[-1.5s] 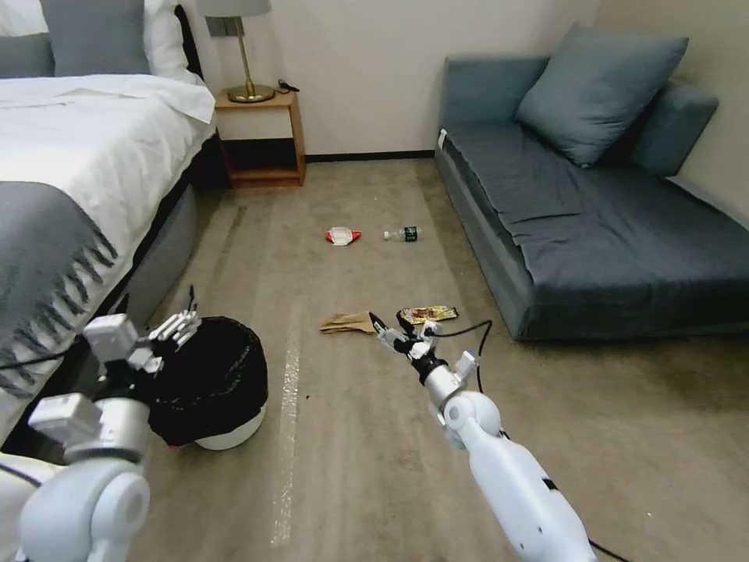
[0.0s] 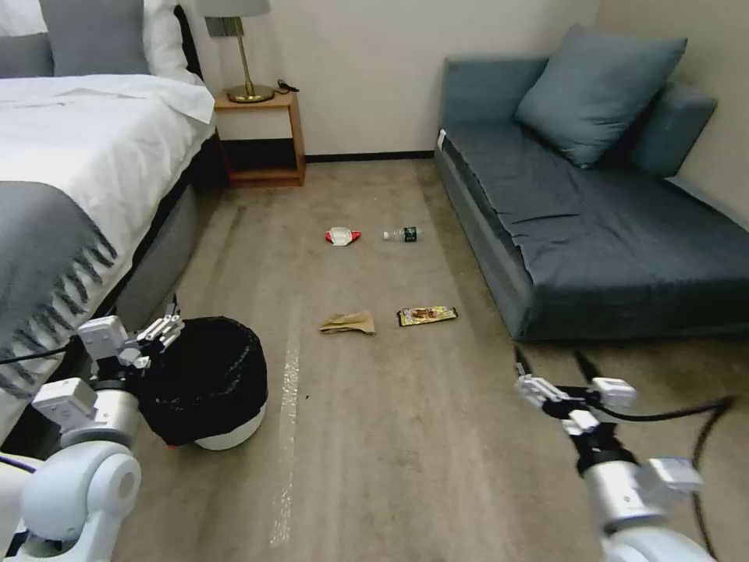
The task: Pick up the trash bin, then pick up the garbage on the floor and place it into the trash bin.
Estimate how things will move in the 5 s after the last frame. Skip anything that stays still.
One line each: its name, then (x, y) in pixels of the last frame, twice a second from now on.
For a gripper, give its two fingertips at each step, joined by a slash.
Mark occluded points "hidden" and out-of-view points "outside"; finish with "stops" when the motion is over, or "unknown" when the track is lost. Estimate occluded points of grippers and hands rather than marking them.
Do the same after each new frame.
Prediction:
trash bin with black liner: (202, 382) (202, 382) (202, 382) (202, 382) (202, 382) (203, 382) (207, 382) (213, 382) (200, 374) (180, 370) (161, 367)
robot's left gripper: (115, 313)/(172, 299) (114, 318)/(170, 304) (106, 349)/(159, 328) (101, 387)/(153, 360) (124, 411)/(170, 383) (151, 418)/(187, 386) (166, 417)/(190, 393) (174, 408)/(179, 403) (156, 394)/(156, 393) (103, 382)/(104, 381) (93, 384)/(94, 384)
robot's right gripper: (596, 352)/(533, 347) (600, 350)/(536, 346) (587, 353)/(526, 350) (580, 350)/(520, 347) (584, 350)/(524, 347) (577, 355)/(517, 353) (574, 356)/(514, 355) (572, 357)/(512, 356) (568, 359)/(509, 357) (567, 361)/(508, 358) (551, 360)/(495, 360)

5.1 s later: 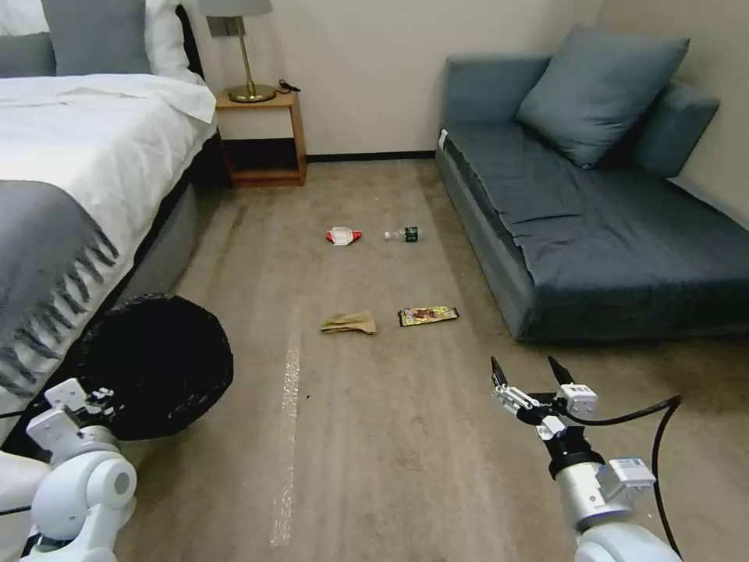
trash bin with black liner: (157, 366) (156, 368) (156, 369) (156, 370) (155, 372) (155, 372) (156, 372) (156, 373) (152, 380) (149, 388) (150, 399)
crumpled brown paper bag: (350, 323) (349, 341) (348, 359) (346, 377) (346, 405) (344, 428) (343, 446) (342, 460) stops
yellow snack wrapper: (427, 315) (429, 332) (432, 349) (434, 365) (439, 392) (443, 412) (445, 429) (447, 441) stops
red and white wrapper: (343, 236) (342, 246) (341, 256) (339, 266) (338, 280) (336, 291) (335, 300) (335, 307) stops
robot's left gripper: (93, 385)/(94, 384) (96, 387)/(97, 386) (96, 387)/(97, 387) (96, 388)/(97, 387) (95, 390)/(96, 389) (95, 391)/(96, 391) (96, 390)/(97, 390) (98, 390)/(99, 390) (88, 394)/(89, 394) (85, 404)/(86, 404) (87, 415)/(88, 415)
robot's right gripper: (550, 359)/(494, 360) (549, 361)/(493, 362) (550, 362)/(494, 363) (550, 363)/(494, 364) (548, 367)/(492, 367) (547, 369)/(491, 369) (541, 372)/(486, 376) (497, 336)/(457, 362) (399, 330)/(374, 363) (359, 387)/(348, 429) (351, 431)/(342, 476)

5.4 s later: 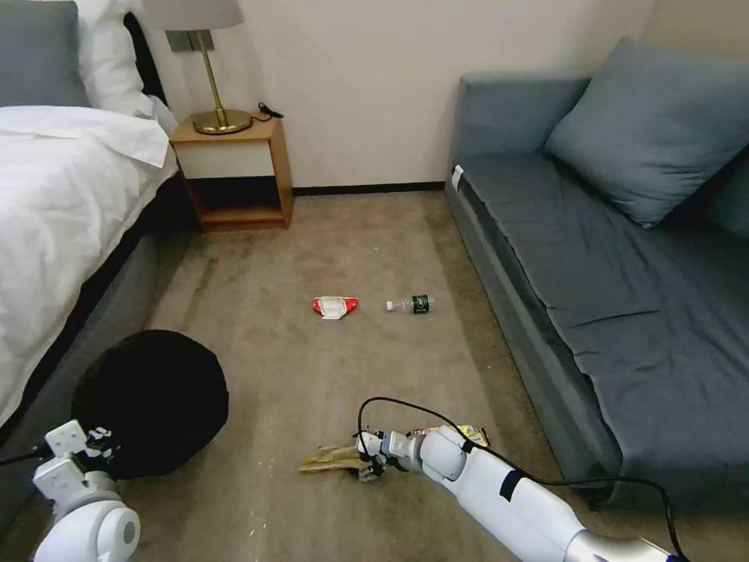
trash bin with black liner: (150, 404) (157, 404) (161, 407) (167, 397) (177, 385) (180, 384) (177, 388) (177, 390) (181, 389) stops
crumpled brown paper bag: (342, 460) (339, 446) (316, 364) (238, 323) (173, 355) (191, 358) (192, 391) (200, 399) (203, 397) stops
robot's left gripper: (87, 422)/(88, 421) (95, 421)/(97, 420) (99, 425)/(101, 424) (107, 411)/(108, 410) (115, 400)/(116, 400) (120, 400)/(121, 399) (118, 404)/(119, 403) (117, 406)/(118, 405) (121, 403)/(122, 402) stops
robot's right gripper: (355, 436)/(348, 469) (351, 445)/(349, 452) (327, 368)/(327, 368) (247, 333)/(247, 333) (196, 364)/(196, 364) (211, 366)/(202, 375) (229, 353)/(198, 387) (325, 357)/(296, 395) (432, 416)/(408, 452) (459, 425)/(434, 458) (473, 436)/(452, 467)

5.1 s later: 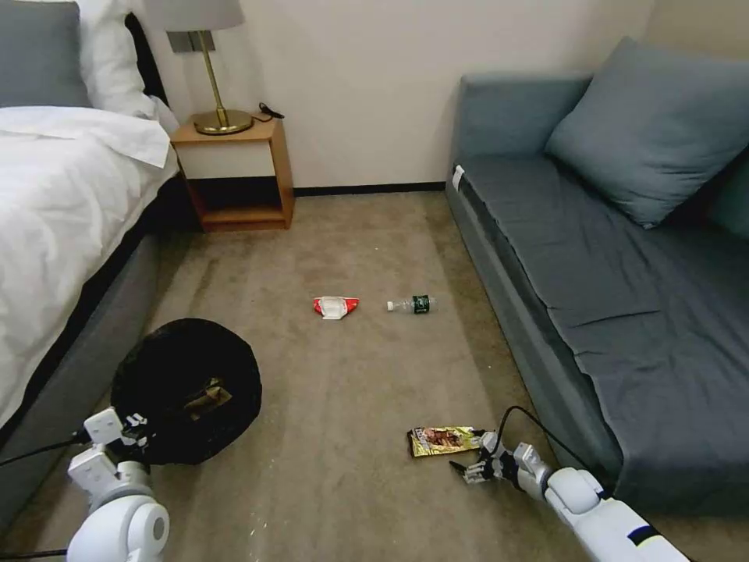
trash bin with black liner: (186, 391) (186, 393) (185, 394) (186, 395) (188, 394) (190, 392) (194, 386) (198, 381) (202, 382) (206, 384) (209, 386)
crumpled brown paper bag: (207, 399) (207, 400) (206, 401) (207, 402) (209, 402) (211, 399) (215, 394) (218, 390) (221, 390) stops
yellow snack wrapper: (447, 440) (441, 438) (435, 435) (433, 413) (417, 382) (342, 345) (277, 343) (243, 354) (216, 365) (212, 377) (208, 389)
robot's left gripper: (126, 405)/(127, 404) (126, 410)/(127, 410) (124, 409)/(125, 409) (126, 410)/(127, 410) (127, 408)/(128, 407) (130, 406)/(131, 406) (136, 399)/(137, 398) (140, 396)/(141, 395) (143, 394)/(144, 393) (144, 397)/(145, 396) (151, 399)/(152, 398)
robot's right gripper: (475, 434)/(453, 464) (468, 430)/(450, 455) (463, 429)/(451, 445) (456, 427)/(454, 430) (433, 410)/(433, 410) (348, 368)/(348, 368) (286, 378)/(286, 378) (239, 376)/(239, 377) (242, 411)/(241, 411) (262, 410)/(262, 410) (223, 410)/(223, 410)

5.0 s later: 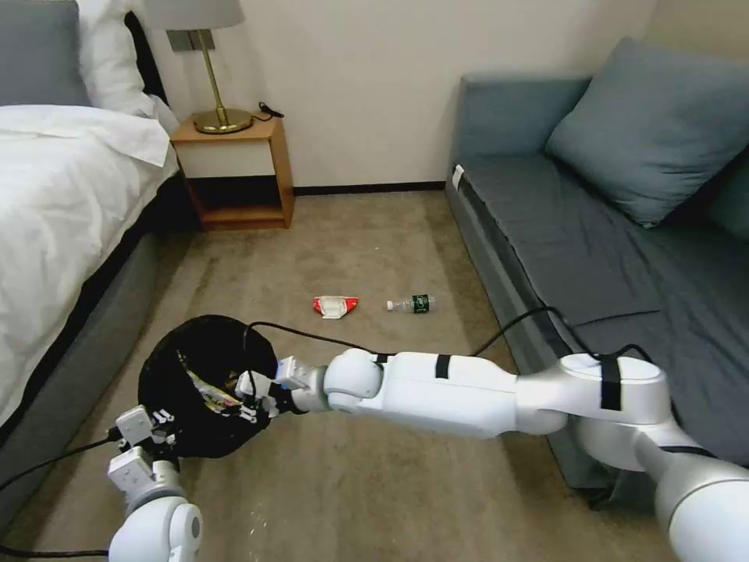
trash bin with black liner: (209, 386) (205, 387) (200, 389) (194, 391) (192, 385) (186, 381) (184, 381) stops
crumpled brown paper bag: (227, 391) (222, 391) (218, 393) (214, 398) (217, 390) (212, 385) (211, 385) stops
yellow snack wrapper: (208, 389) (202, 384) (204, 381) (215, 379) (212, 404) (207, 400) (204, 400) stops
red and white wrapper: (335, 307) (335, 307) (335, 307) (335, 307) (335, 307) (335, 307) (335, 307) (335, 310) (335, 323) (332, 344) (328, 367)
robot's left gripper: (151, 399)/(152, 398) (152, 398)/(154, 397) (141, 408)/(142, 407) (138, 413)/(139, 412) (135, 405)/(136, 404) (126, 398)/(127, 397) stops
robot's right gripper: (223, 410)/(223, 410) (222, 368)/(213, 388) (233, 344)/(210, 388) (247, 339)/(224, 385) (242, 309)/(218, 355) (330, 278)/(295, 303) (390, 308)/(357, 326) (390, 312)/(357, 331) (384, 309)/(351, 328) (386, 313)/(353, 333) (387, 315)/(355, 336)

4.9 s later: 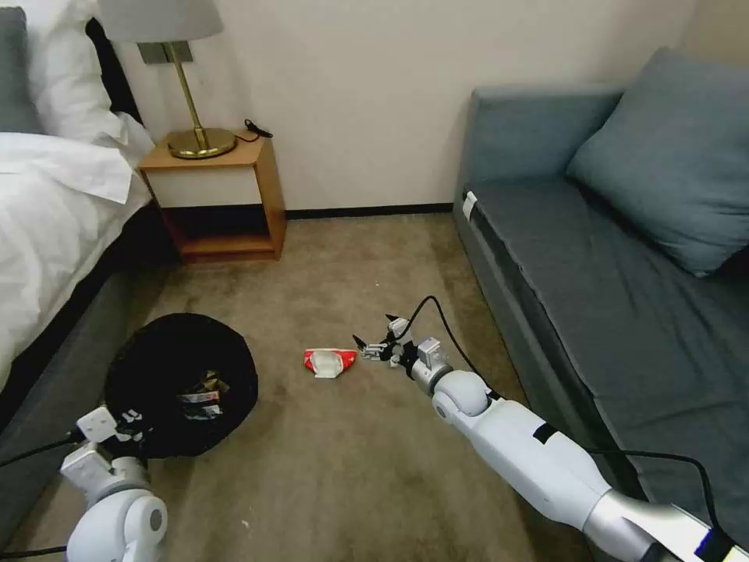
trash bin with black liner: (180, 384) (179, 385) (177, 385) (177, 387) (174, 390) (174, 398) (177, 404) stops
crumpled brown paper bag: (206, 388) (204, 388) (203, 389) (201, 390) (198, 393) (199, 400) (201, 405) stops
yellow snack wrapper: (200, 404) (198, 404) (196, 405) (194, 407) (191, 410) (192, 418) (195, 424) stops
red and white wrapper: (329, 362) (327, 389) (325, 417) (323, 431) (323, 431) (323, 431) (323, 430) (323, 425) (323, 409) (281, 399) (227, 389)
robot's left gripper: (122, 402)/(123, 401) (119, 395)/(120, 394) (118, 400)/(119, 399) (117, 403)/(118, 403) (113, 408)/(114, 407) (114, 415)/(115, 414) (117, 421)/(118, 420) (118, 419)/(119, 418) (120, 423)/(121, 423) (122, 424)/(123, 423) (125, 421)/(126, 420)
robot's right gripper: (387, 316)/(354, 336) (387, 316)/(354, 337) (383, 320)/(351, 342) (364, 331)/(334, 356) (332, 371)/(310, 402) (323, 402)/(306, 436) (340, 409)/(325, 437) (335, 414)/(329, 425) (329, 408)/(329, 408) (313, 370)/(312, 370) (230, 343)/(230, 344)

